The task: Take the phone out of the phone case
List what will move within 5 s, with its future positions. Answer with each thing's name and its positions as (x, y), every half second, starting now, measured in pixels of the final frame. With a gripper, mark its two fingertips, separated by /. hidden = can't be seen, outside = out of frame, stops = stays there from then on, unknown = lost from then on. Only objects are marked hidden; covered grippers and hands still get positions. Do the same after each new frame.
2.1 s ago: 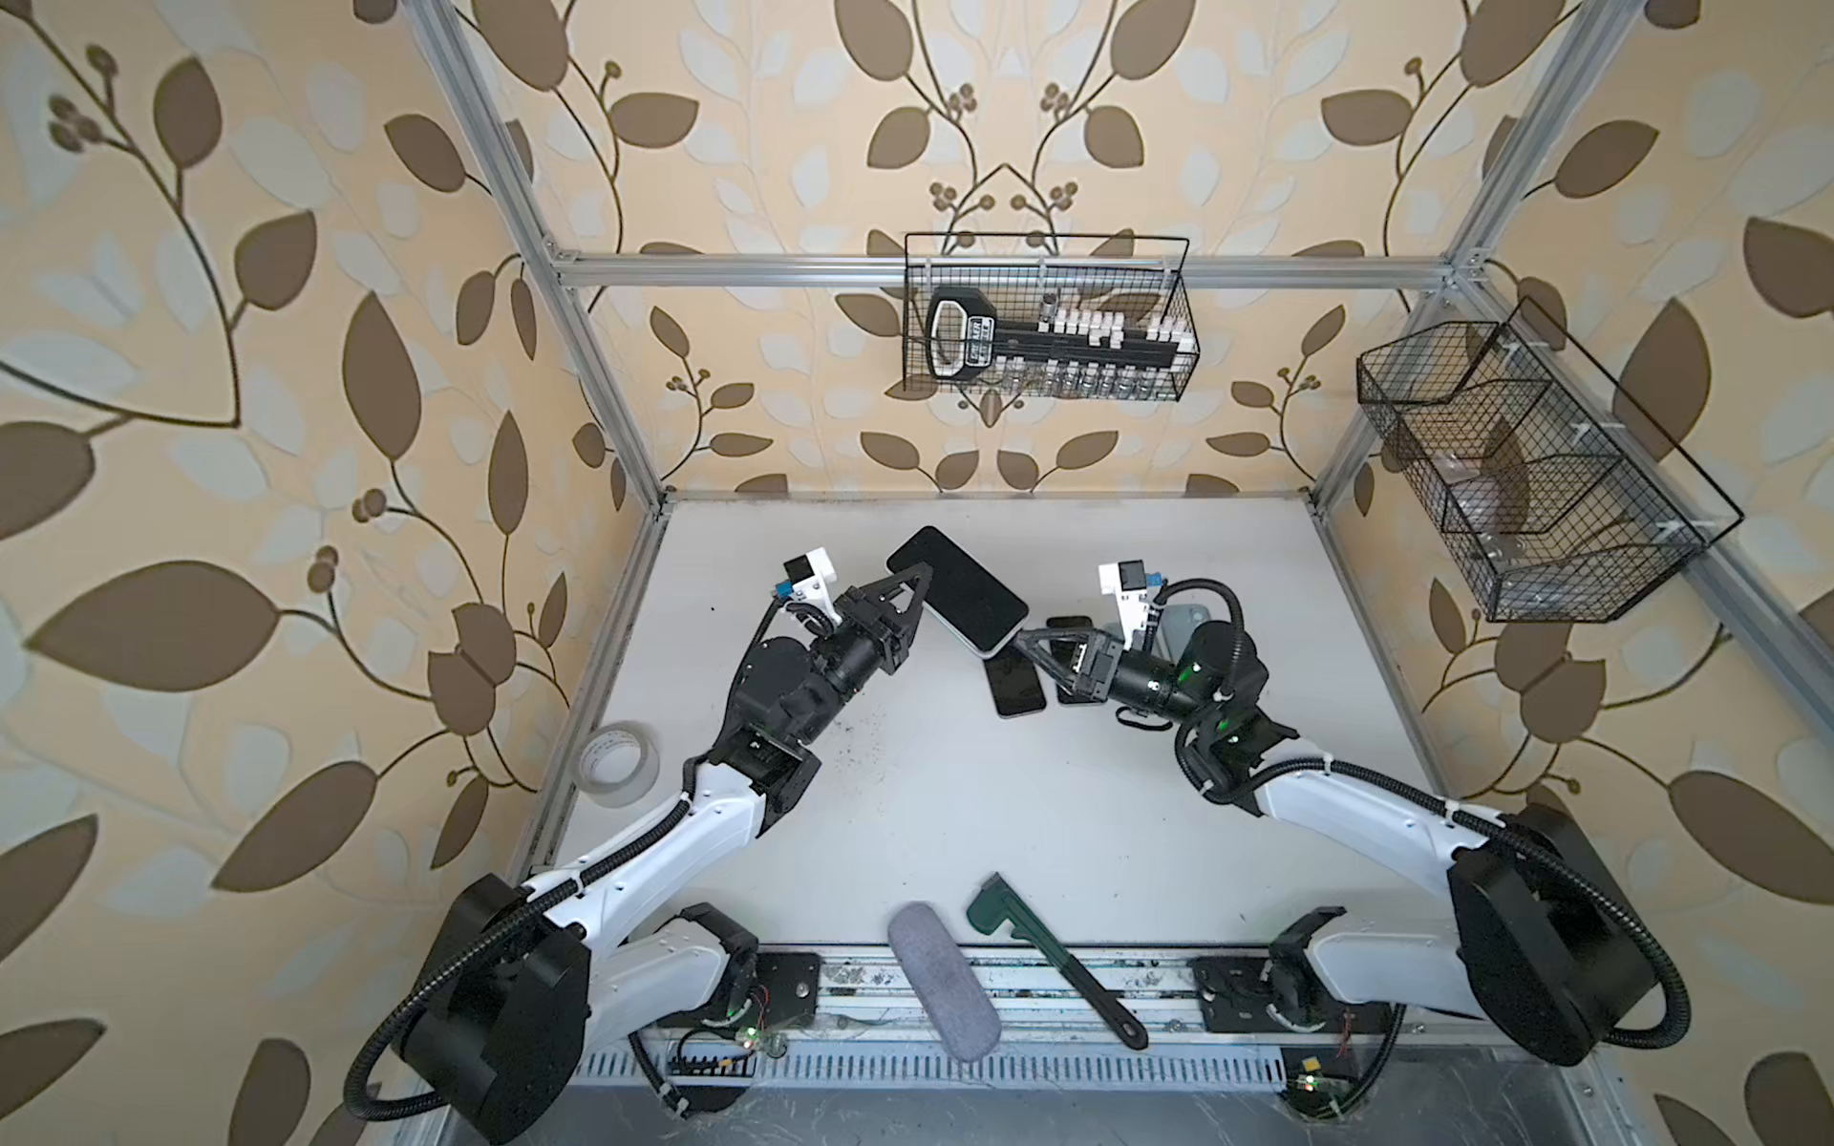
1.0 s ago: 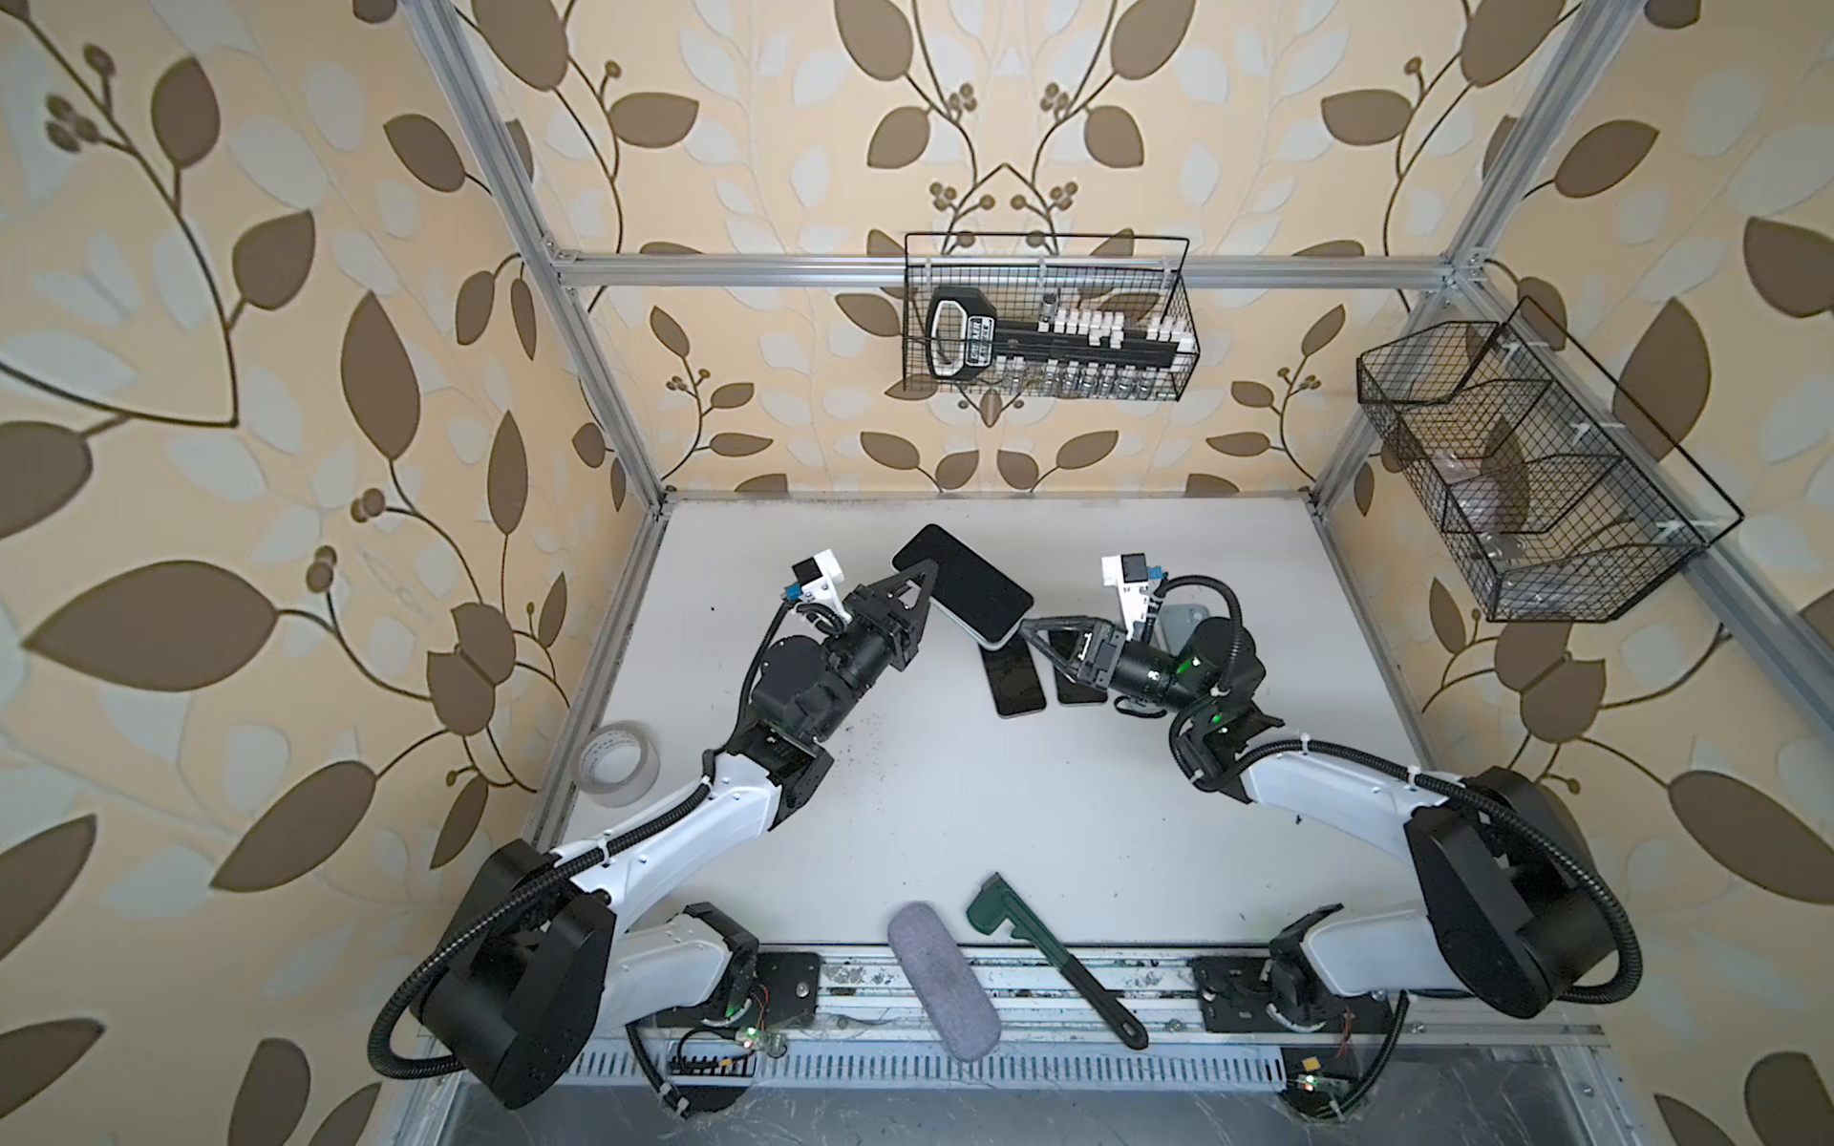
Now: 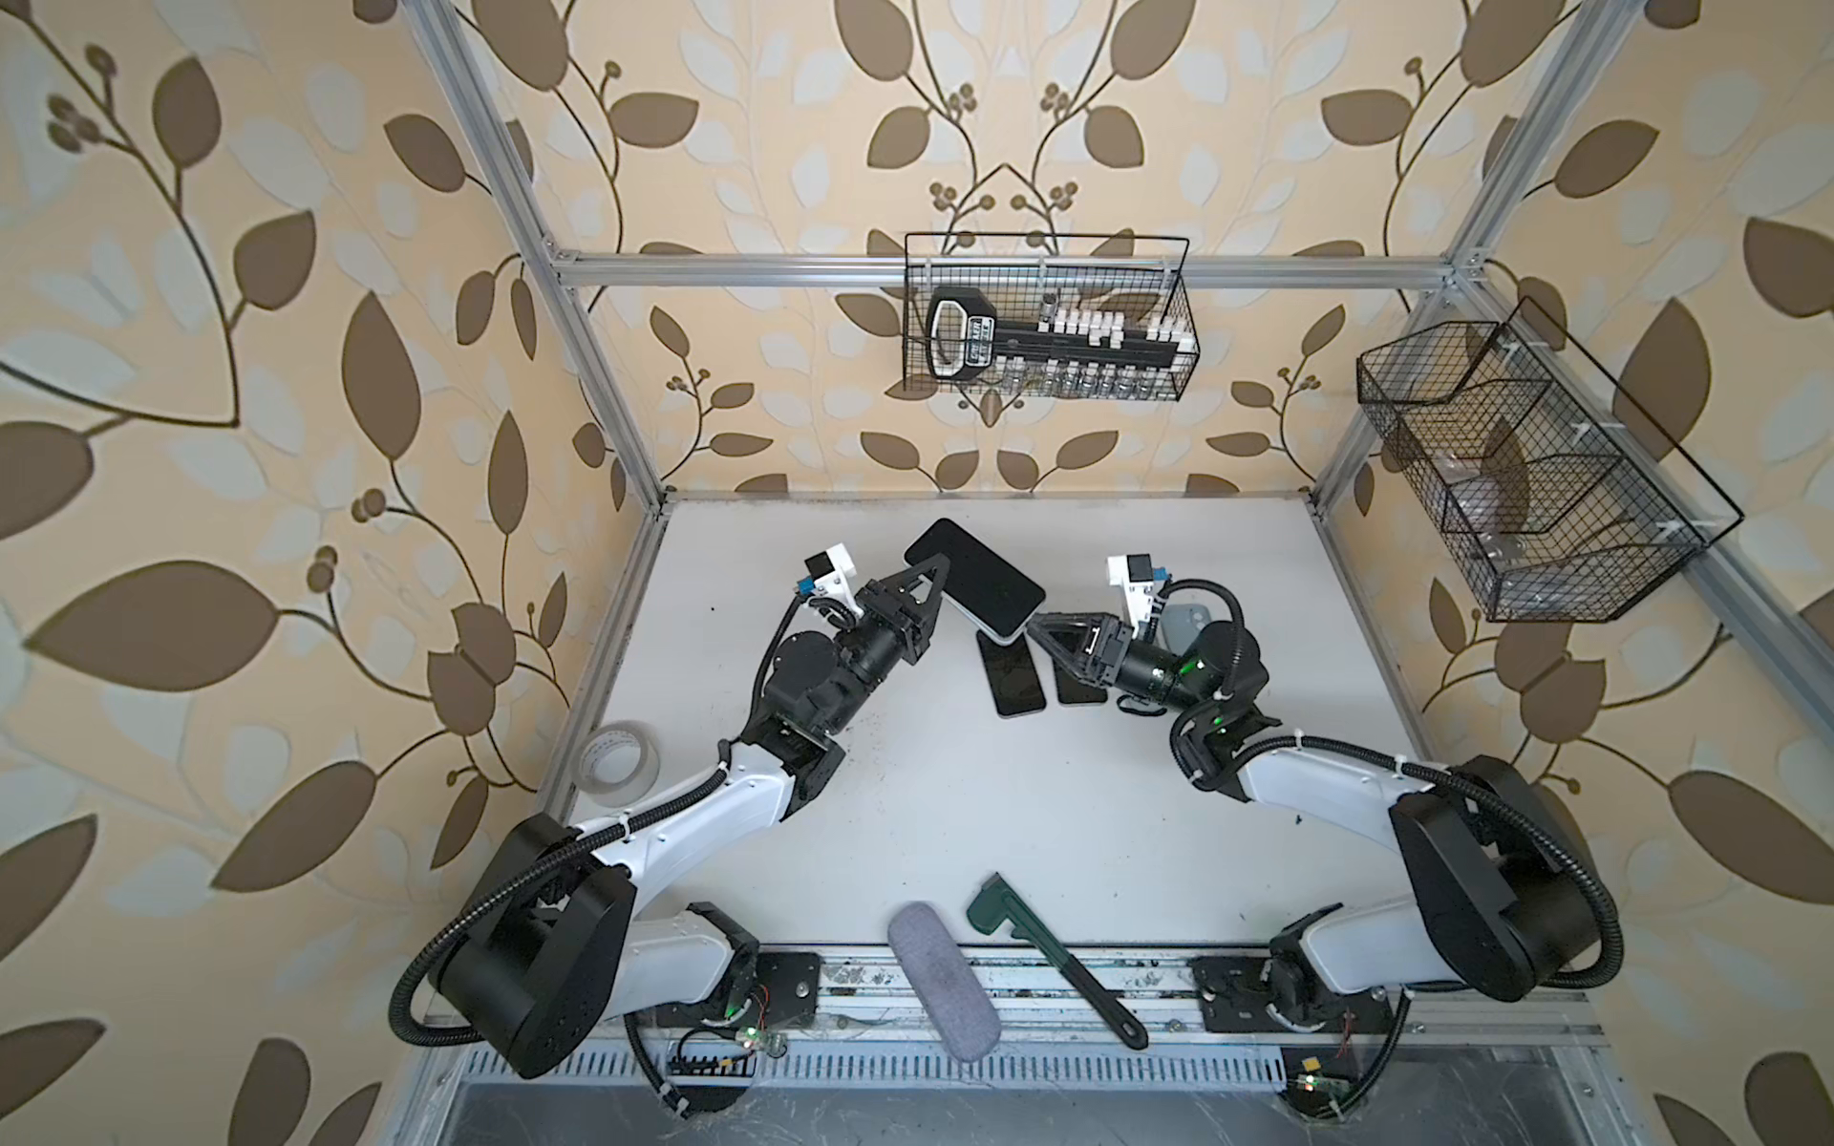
black smartphone: (974, 579) (981, 576) (997, 586) (1006, 579) (1009, 579) (1011, 579) (1013, 577) (1018, 573) (1023, 572) (1005, 582) (998, 583)
light blue phone case: (974, 582) (981, 579) (997, 588) (1006, 582) (1009, 582) (1011, 582) (1013, 580) (1018, 575) (1023, 575) (1005, 585) (998, 586)
robot's left gripper: (948, 565)/(948, 561) (953, 562)/(953, 558) (968, 572)/(967, 568) (979, 562)/(980, 558) (979, 562)/(979, 558) (982, 562)/(982, 558) (982, 571)/(983, 558) (981, 580)/(984, 556) (974, 607)/(984, 560) (989, 645)/(1003, 591) (990, 641)/(1002, 585)

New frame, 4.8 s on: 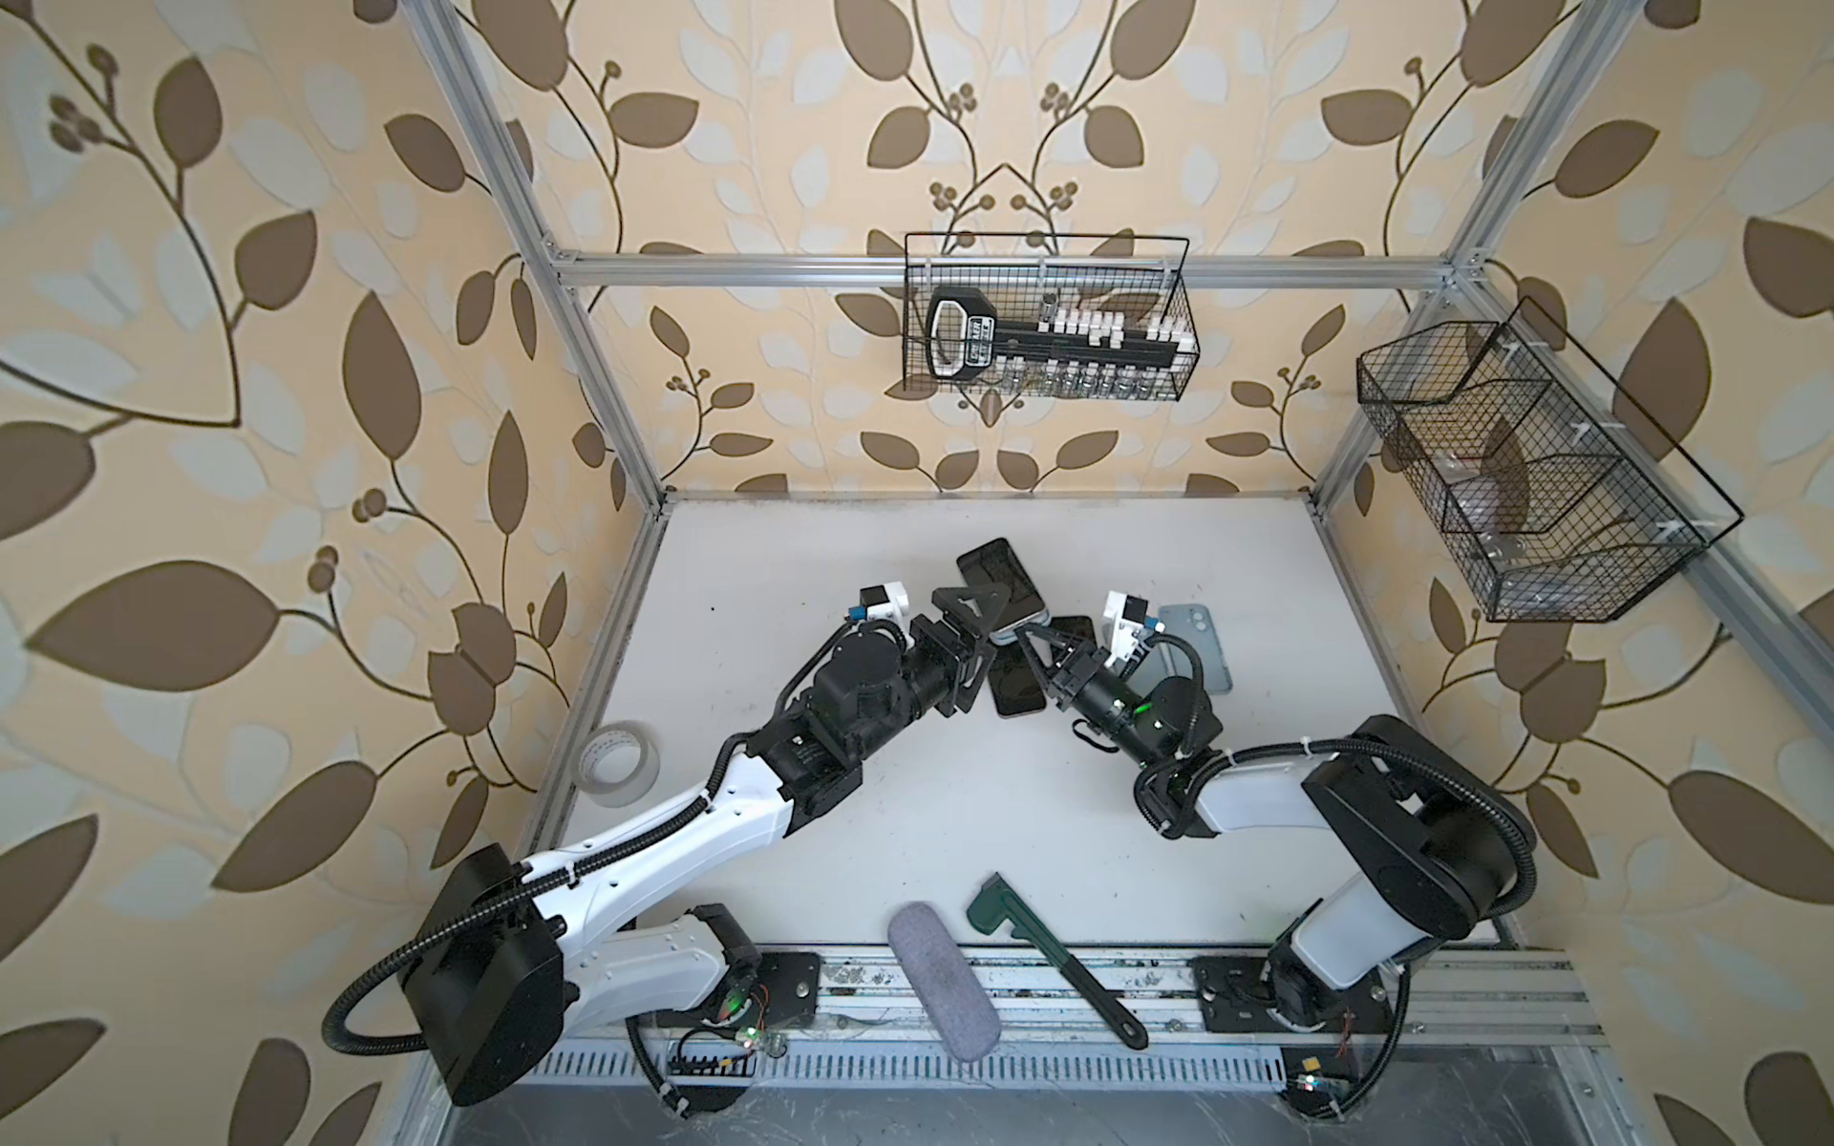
black smartphone: (1000, 584) (994, 582) (990, 584) (985, 588) (985, 588) (996, 583) (1014, 575) (1032, 567) (1046, 585) (1060, 603) (1008, 612)
robot's left gripper: (992, 646)/(1005, 590) (989, 639)/(1000, 583) (986, 636)/(998, 582) (982, 629)/(993, 589) (990, 625)/(996, 605) (996, 617)/(997, 613) (1012, 599)/(1013, 594) (1028, 598)/(1029, 594) (1041, 601)/(1041, 597) (1072, 642)/(1073, 638) (1010, 624)/(1012, 621)

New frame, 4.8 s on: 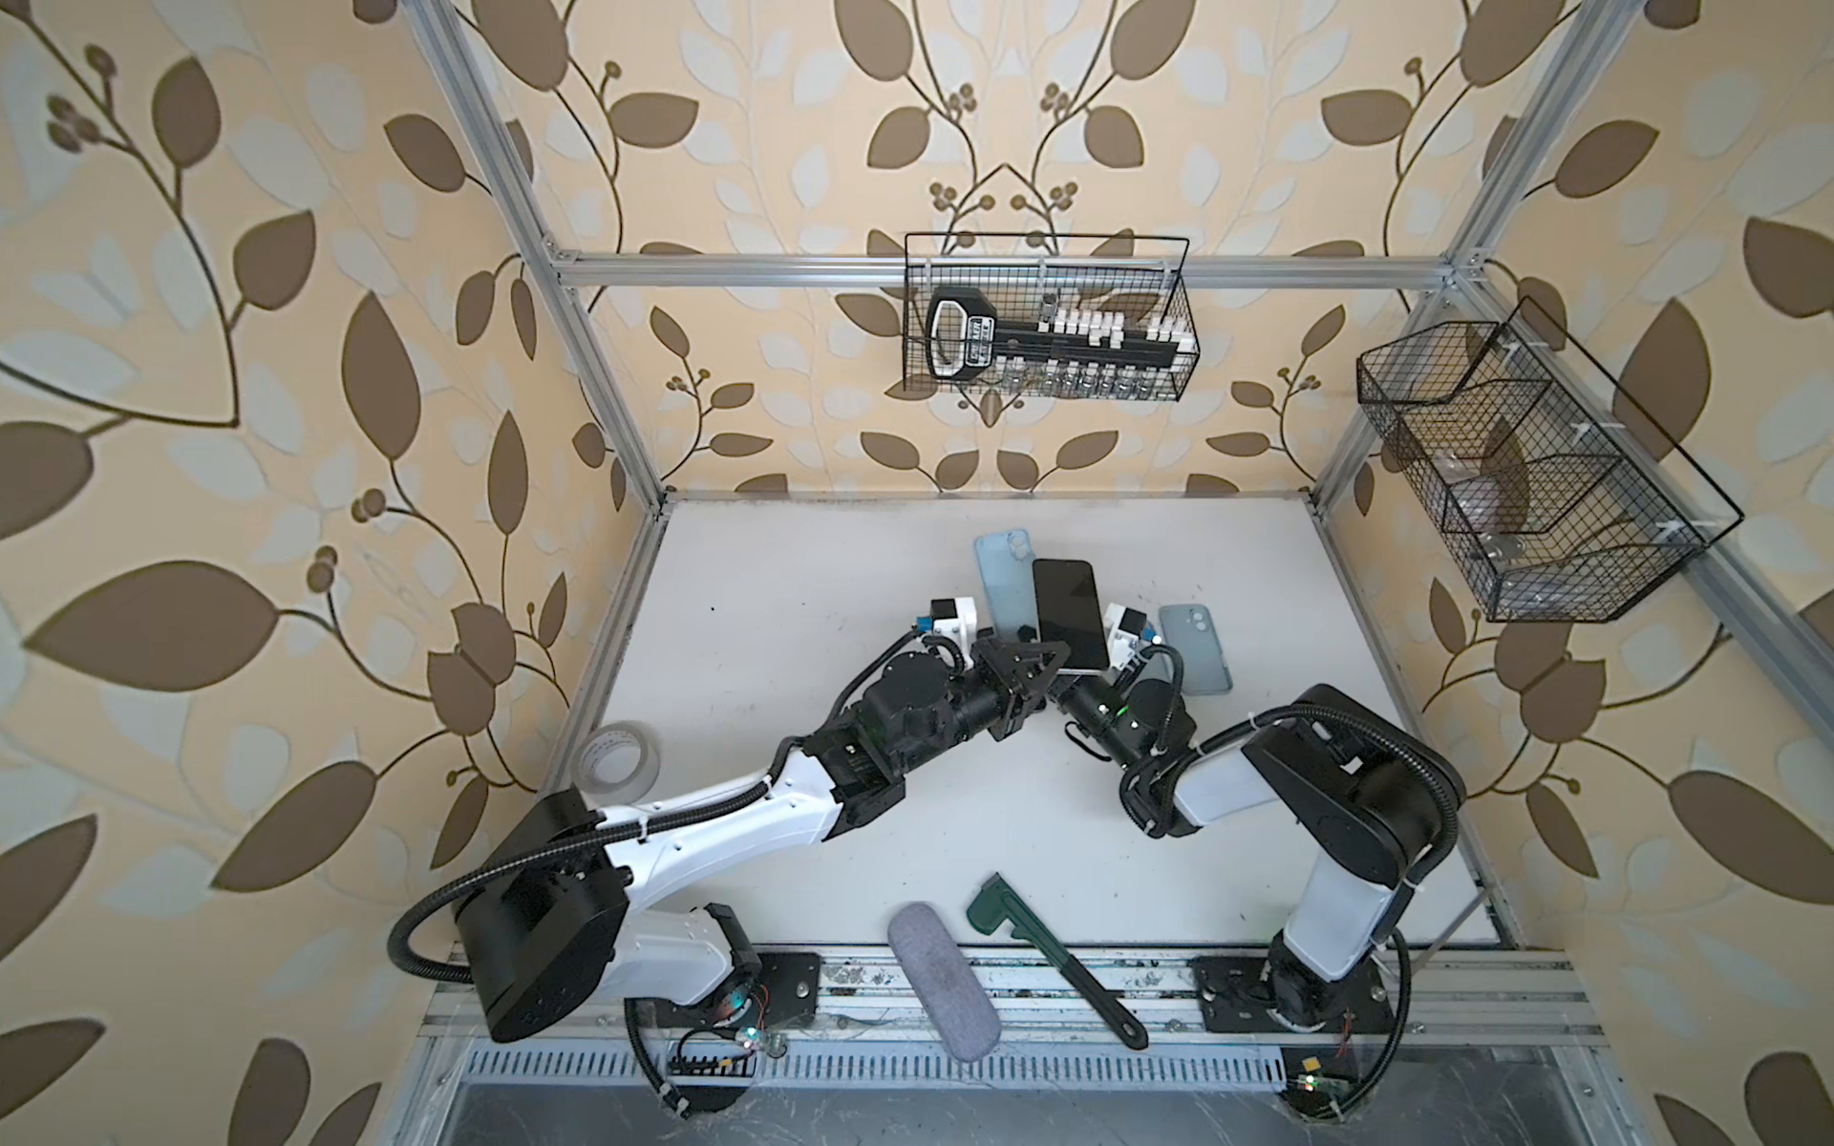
black smartphone: (1069, 613) (917, 610) (825, 621) (825, 634) (832, 636) (855, 667) (867, 704) (873, 718) stops
light blue phone case: (1006, 582) (974, 644) (948, 688) stops
robot's left gripper: (1063, 649)/(1064, 646) (888, 612)/(889, 608) (834, 666)/(835, 662) (833, 671)/(834, 667) (835, 666)/(835, 661) (857, 699)/(859, 695) (861, 749)/(863, 746) (866, 752)/(868, 748) (874, 751)/(876, 748) stops
robot's right gripper: (1023, 631)/(1023, 632) (982, 690)/(984, 693) (952, 713)/(958, 722) (947, 730)/(962, 744) (958, 735)/(988, 749) (990, 701)/(1028, 708) (1044, 664)/(1083, 669) (1051, 684)/(1089, 689) (1058, 686)/(1095, 692) stops

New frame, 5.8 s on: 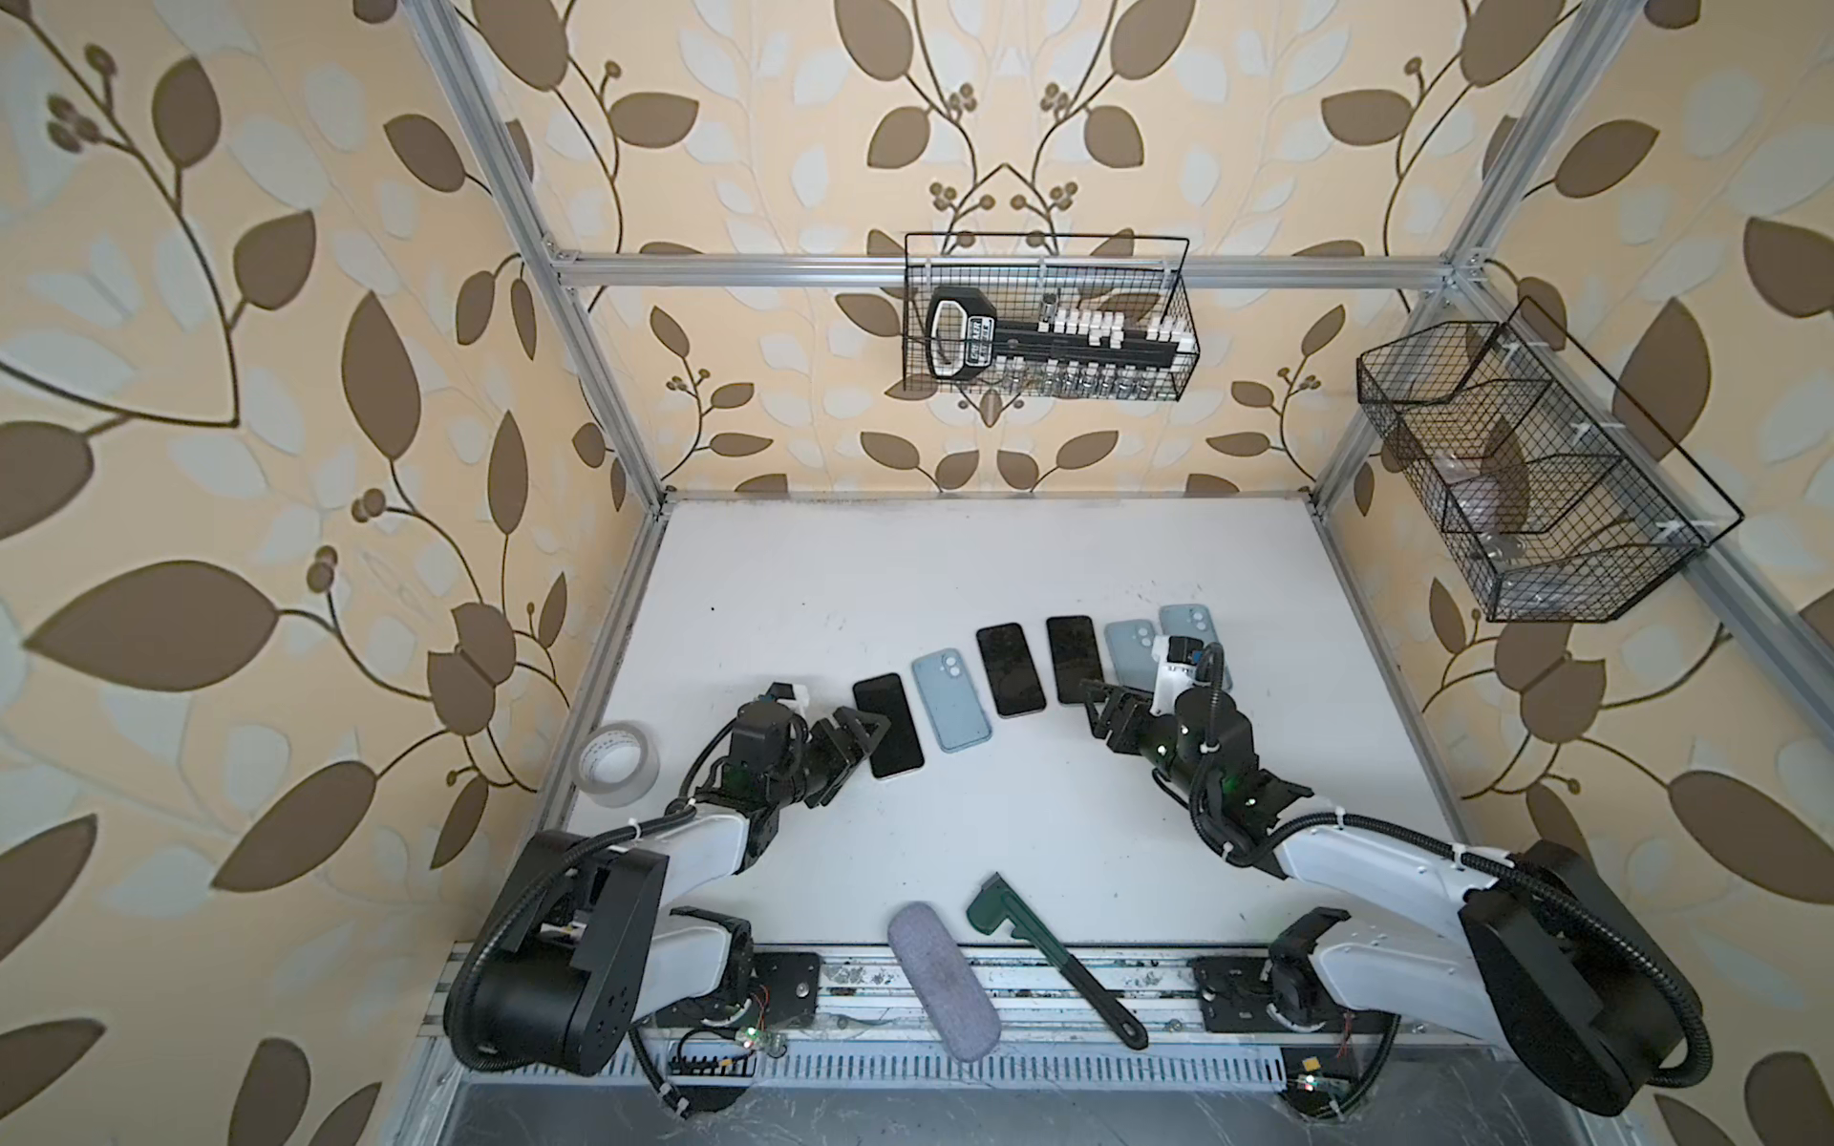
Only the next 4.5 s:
robot's left gripper: (856, 758)/(885, 723) (772, 663)/(828, 624) (711, 655)/(785, 633) (709, 659)/(781, 644) (707, 648)/(777, 633) (721, 644)/(788, 630) (709, 626)/(780, 611) (708, 654)/(779, 640) (723, 680)/(791, 669) (735, 677)/(801, 670)
robot's right gripper: (1084, 685)/(1121, 692) (1149, 640)/(1205, 653) (1177, 639)/(1245, 651) (1195, 643)/(1270, 652) (1189, 659)/(1262, 660) (1188, 648)/(1261, 647) (1188, 647)/(1260, 645) (1187, 669)/(1257, 666) stops

